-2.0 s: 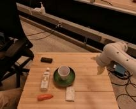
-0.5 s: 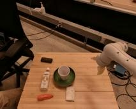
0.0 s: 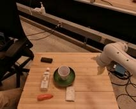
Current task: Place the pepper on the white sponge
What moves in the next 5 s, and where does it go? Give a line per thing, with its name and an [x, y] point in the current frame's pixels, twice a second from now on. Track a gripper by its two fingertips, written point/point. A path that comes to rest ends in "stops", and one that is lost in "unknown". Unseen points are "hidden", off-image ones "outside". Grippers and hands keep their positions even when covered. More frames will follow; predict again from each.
robot's right gripper: [98, 74]/[92, 60] [97, 74]/[89, 60] [89, 80]/[76, 69] [81, 86]/[66, 77] [81, 86]/[67, 76] [73, 82]/[59, 73] [63, 82]/[48, 76] [59, 84]/[43, 79] [59, 86]/[44, 81] [57, 90]/[42, 84] [56, 92]/[40, 87]

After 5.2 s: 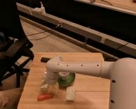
robot's right gripper: [56, 93]/[41, 87] [56, 95]/[42, 89] [56, 98]/[41, 91] [54, 99]/[40, 92] [54, 100]/[40, 93] [53, 101]/[39, 94] [52, 103]/[38, 96] [48, 100]/[40, 96] [45, 98]/[44, 97] [45, 97]/[44, 97] [43, 97]/[42, 96]

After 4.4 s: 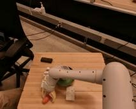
red pepper: [48, 98] [47, 96] [46, 95] [47, 93] [53, 91] [59, 89] [66, 88] [70, 90] [71, 92] [72, 93] [73, 94]
white sponge: [70, 94] [70, 94] [70, 94] [70, 94] [70, 94] [70, 94] [70, 94] [70, 94] [70, 94] [72, 95] [74, 96]
robot's right gripper: [45, 97]/[44, 97] [43, 97]/[42, 96] [42, 95]/[41, 94] [45, 92]/[45, 92] [52, 90]/[51, 90] [58, 89]/[58, 88] [65, 89]/[65, 88] [69, 90]/[69, 90] [71, 95]/[67, 89] [76, 98]/[66, 86] [76, 98]/[66, 85]

